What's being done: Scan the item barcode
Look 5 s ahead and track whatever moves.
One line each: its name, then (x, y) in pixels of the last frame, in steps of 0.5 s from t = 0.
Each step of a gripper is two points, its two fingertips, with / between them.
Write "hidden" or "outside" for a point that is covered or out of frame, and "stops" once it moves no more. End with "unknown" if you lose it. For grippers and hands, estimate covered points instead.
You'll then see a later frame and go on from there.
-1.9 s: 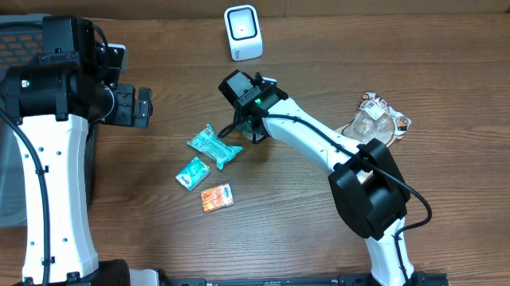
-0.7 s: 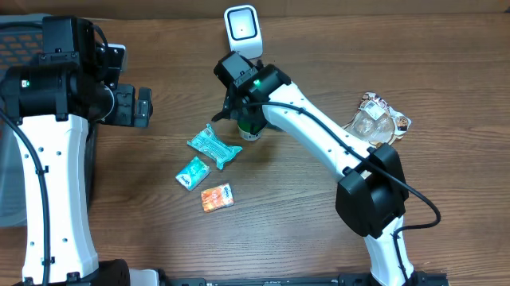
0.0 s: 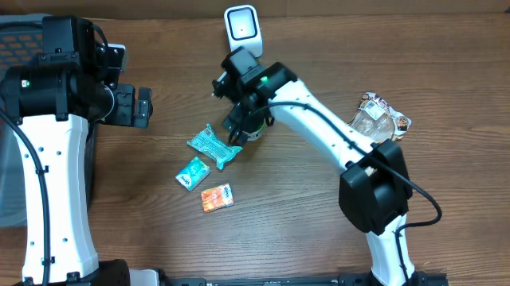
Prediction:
white jar with green lid: (252, 128) (252, 128) (252, 128) (255, 123) (256, 124) (257, 125) (258, 127) (249, 137) (241, 97) (262, 69) hidden
robot's right gripper: (236, 131)/(258, 102) (242, 131)/(260, 104) (242, 127)/(258, 108) (246, 117)/(267, 109) (248, 115)/(271, 114) (247, 124)/(273, 114) (251, 127)/(270, 114) (241, 133)/(261, 124) (243, 87)/(259, 91) (266, 61)/(275, 71) (248, 73)/(267, 72)

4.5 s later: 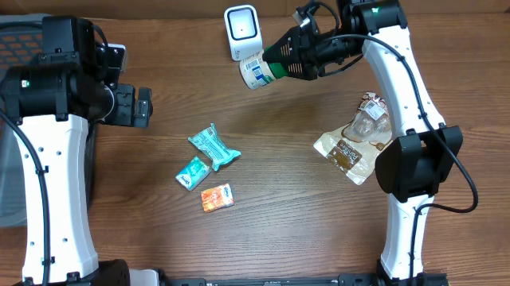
white jar with green lid: (262, 69) hidden hidden hidden hidden hidden hidden (250, 71) (311, 96) (346, 105) (362, 111)
beige and brown snack pouch: (363, 138) (363, 138) (363, 138) (363, 138) (363, 138) (363, 138) (363, 138) (363, 138) (363, 138) (365, 140) (372, 145)
robot's right gripper: (266, 61)/(275, 71) (248, 73)/(267, 72) (230, 26)/(254, 14) (238, 15)/outside (237, 13)/outside (239, 13)/outside (236, 39)/(246, 17) (247, 80)/(266, 62) (302, 96)/(325, 93) (340, 101)/(363, 106) (355, 108)/(378, 114)

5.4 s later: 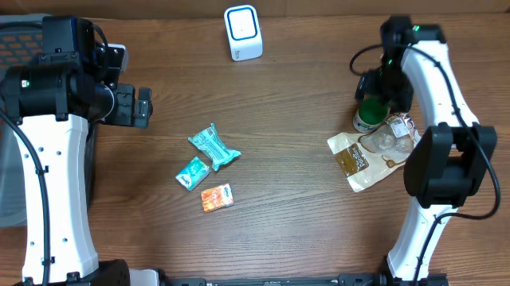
large teal packet: (214, 147) (214, 147) (214, 147) (214, 147) (233, 149) (241, 150) (241, 150) (238, 152) (247, 138) (266, 113) hidden
robot's right gripper: (362, 100)/(391, 108) (333, 79)/(362, 88) (225, 121)/(244, 120) (204, 152)/(215, 153) (225, 151)/(240, 150) (253, 134)/(271, 136) (247, 143)/(266, 146) (246, 152)/(251, 154) (253, 147)/(255, 148) (282, 99)/(284, 99) (291, 107)/(292, 107)

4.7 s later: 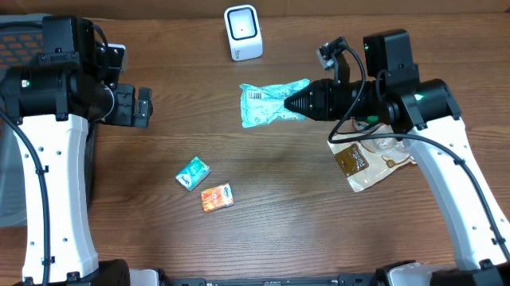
large teal packet: (274, 103) hidden hidden (253, 4) (251, 6) (247, 11) (256, 30) (312, 90) (375, 133) (394, 165) (394, 164)
robot's right gripper: (289, 106)/(290, 106) (288, 108)/(289, 108) outside outside (260, 5)/(261, 3) (255, 6)/(255, 5) (247, 14)/(247, 13) (329, 89)/(330, 89) (385, 134)/(386, 135) (369, 126)/(406, 143) (290, 140)/(324, 142)

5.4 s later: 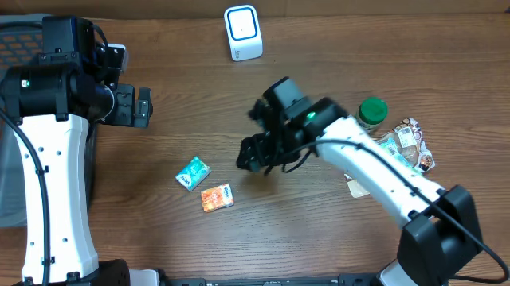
small orange packet: (217, 198) (217, 198) (215, 199) (233, 177) (247, 169) (261, 164) (259, 164) (258, 165) (257, 165) (257, 166) (255, 169)
robot's right gripper: (239, 168)/(262, 161) (223, 190)/(241, 180) (224, 192)/(231, 186) (244, 176)/(244, 176) (271, 157)/(274, 157) (271, 162)/(285, 160) (262, 171)/(273, 169) (259, 180)/(271, 181) (261, 163)/(277, 165) (260, 172)/(274, 174) (263, 175)/(264, 175)

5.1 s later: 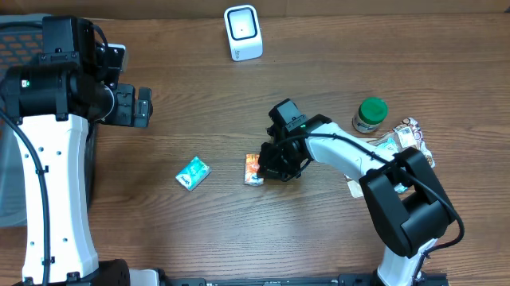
small orange packet: (254, 169) (249, 123) (253, 110) (253, 108) (248, 112) (232, 113) (248, 41) hidden (244, 20) (243, 20) hidden
robot's right gripper: (261, 175)/(261, 175) (256, 132)/(256, 132) (260, 119)/(260, 119) (260, 118)/(260, 118) (259, 118)/(259, 118) (233, 148)/(233, 148) (264, 91)/(264, 91) outside (254, 24)/(254, 24) (252, 24)/(252, 24) (240, 33)/(240, 33)

